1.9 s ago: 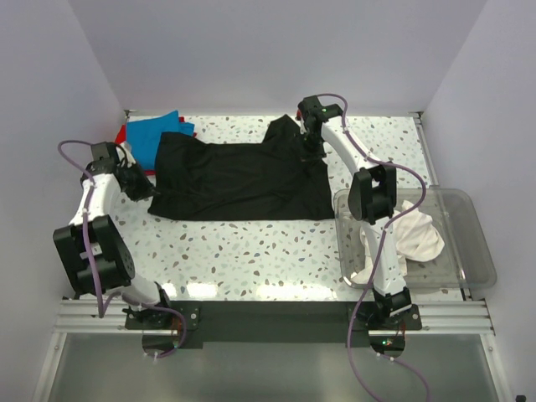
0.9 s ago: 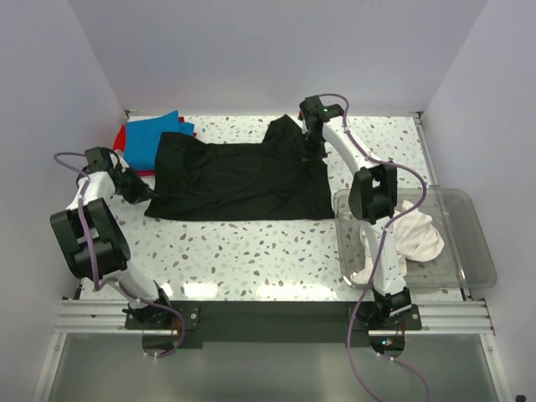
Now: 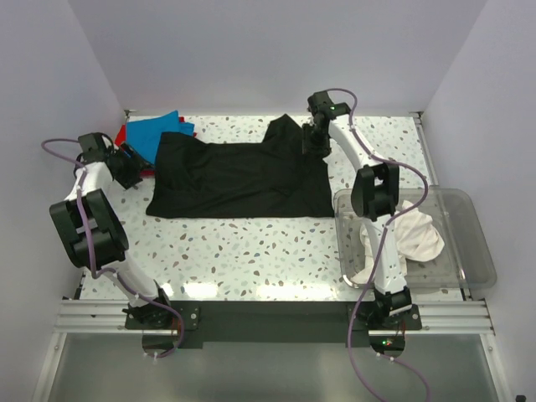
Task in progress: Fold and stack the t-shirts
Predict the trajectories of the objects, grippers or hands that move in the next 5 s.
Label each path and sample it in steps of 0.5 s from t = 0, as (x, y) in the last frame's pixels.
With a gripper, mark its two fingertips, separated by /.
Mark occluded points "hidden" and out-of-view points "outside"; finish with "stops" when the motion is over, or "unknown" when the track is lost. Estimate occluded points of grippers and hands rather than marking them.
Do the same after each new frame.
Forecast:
robot's left gripper: (142, 178)/(153, 165) (197, 179)/(213, 171) (234, 191)/(252, 187) (241, 200)/(258, 197) stops
robot's right gripper: (305, 159)/(315, 160) (285, 176)/(292, 175) (287, 190)/(293, 190) (289, 195)/(291, 194) (290, 188)/(291, 188) (284, 176)/(284, 176) (272, 164)/(285, 164) (277, 145)/(293, 146) (283, 165)/(298, 166) (286, 180)/(300, 180) (283, 174)/(297, 174)

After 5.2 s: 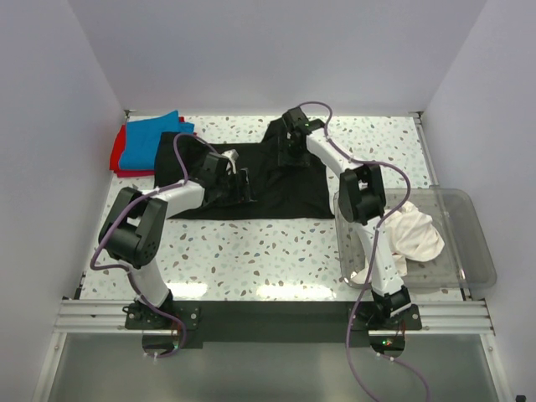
black t-shirt: (242, 177) (242, 177) (242, 177) (242, 182) (244, 198) (245, 211) (245, 211) (244, 217) (243, 228) stops
robot's left gripper: (238, 202)/(256, 199) (240, 198)/(258, 195) (213, 190)/(233, 185) (202, 195)/(223, 192) (198, 210)/(220, 206) (191, 211)/(215, 204) (174, 200)/(197, 191) (166, 210)/(189, 198) (161, 229)/(184, 214) (156, 192)/(180, 178) (160, 193)/(181, 182)
robot's right gripper: (282, 169)/(295, 170) (282, 158)/(298, 160) (287, 188)/(302, 189) (288, 193)/(302, 194) (294, 216)/(309, 216) (295, 225)/(311, 224) (283, 208)/(299, 206) (287, 219)/(303, 217) (284, 234)/(300, 231) (275, 205)/(292, 202) (291, 165)/(306, 166)

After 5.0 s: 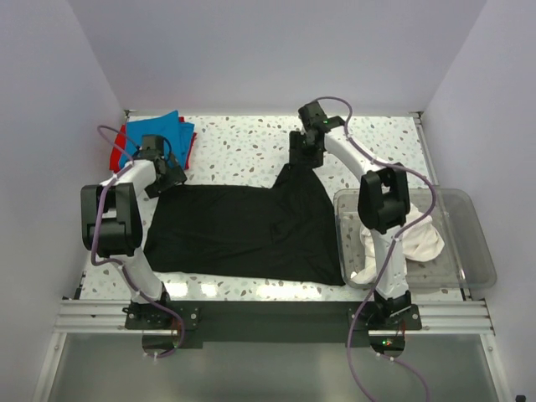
black t-shirt: (247, 229) (247, 229) (247, 229) (247, 229) (247, 229) (247, 229) (247, 229) (247, 229) (246, 229) (244, 234) (241, 240)
robot's left gripper: (160, 194)/(181, 182) (162, 192)/(180, 182) (162, 193)/(181, 183) (163, 193)/(182, 183) (163, 192)/(181, 182) (163, 192)/(182, 182) (165, 190)/(178, 183) (171, 189)/(171, 189) (158, 186)/(158, 186) (152, 188)/(152, 188) (147, 206)/(147, 206)
robot's right gripper: (290, 167)/(306, 168) (291, 157)/(305, 157) (294, 154)/(307, 153) (299, 156)/(305, 155) (300, 157)/(306, 157) (303, 159)/(304, 159) (305, 162)/(305, 162) (307, 166)/(307, 166) (313, 158)/(313, 158) (317, 183)/(317, 183) (321, 209)/(321, 209)

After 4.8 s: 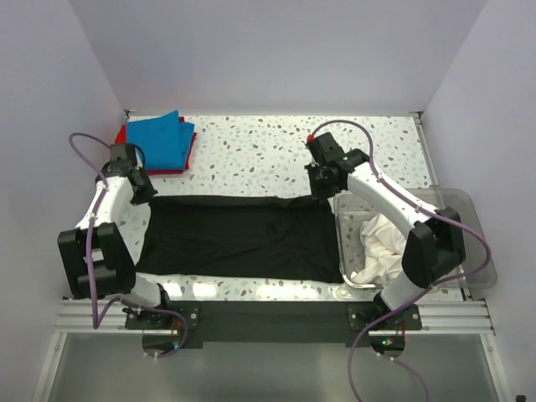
robot's left gripper: (150, 199)/(150, 199) (144, 215)/(144, 215) (130, 231)/(153, 221) (158, 213)/(184, 201) (178, 221)/(202, 210) (179, 220)/(202, 209) (179, 220)/(202, 210) (180, 218)/(203, 209) (180, 217)/(203, 207) (198, 221)/(223, 218) (209, 218)/(232, 216)
robot's right gripper: (316, 198)/(316, 198) (326, 218)/(326, 218) (326, 233)/(328, 233) (309, 230)/(319, 227) (285, 244)/(293, 240) (287, 243)/(290, 241) (291, 247)/(293, 246) (283, 259)/(287, 257) (274, 256)/(289, 249) (284, 228)/(302, 226) (284, 228)/(302, 226)

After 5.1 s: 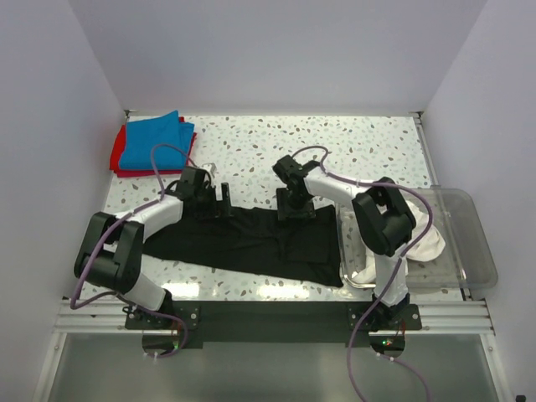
black t-shirt: (243, 240) (245, 225) (245, 217) (246, 217) (246, 216) (248, 214) (256, 210) (263, 205) stops
robot's left gripper: (210, 217)/(233, 215) (210, 215)/(234, 209) (208, 227)/(232, 219) (214, 212)/(238, 209) (220, 227)/(243, 227) (223, 239)/(246, 236) (237, 249)/(259, 243) (269, 245)/(290, 240) (281, 224)/(301, 220) (246, 217)/(269, 218) (222, 221)/(246, 215)
robot's right gripper: (284, 225)/(302, 224) (283, 201)/(300, 201) (265, 167)/(284, 167) (259, 152)/(281, 151) (278, 174)/(301, 173) (288, 176)/(311, 177) (284, 157)/(305, 160) (269, 140)/(290, 144) (264, 139)/(285, 143) (277, 118)/(302, 118) (273, 239)/(298, 233)

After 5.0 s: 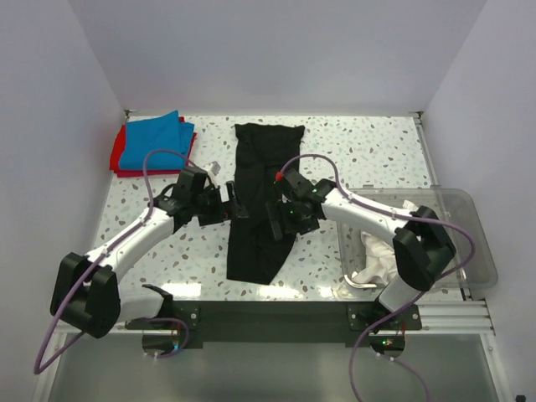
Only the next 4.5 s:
black t-shirt: (265, 202) (265, 202) (265, 202) (265, 202) (265, 202) (265, 205) (265, 214) stops
robot's left gripper: (223, 220)/(247, 214) (233, 220)/(254, 218) (247, 229)/(263, 233) (257, 234)/(258, 235) (253, 244)/(253, 244) (260, 267)/(260, 267) (259, 280)/(271, 277) (233, 279)/(253, 275) (219, 289)/(238, 287) (222, 290)/(238, 289)
robot's right gripper: (275, 238)/(299, 233) (282, 253)/(306, 251) (287, 253)/(312, 253) (288, 255)/(313, 255) (286, 256)/(312, 254) (290, 266)/(316, 264) (292, 271)/(317, 268) (289, 277)/(311, 274) (278, 290)/(297, 286) (281, 295)/(295, 292)

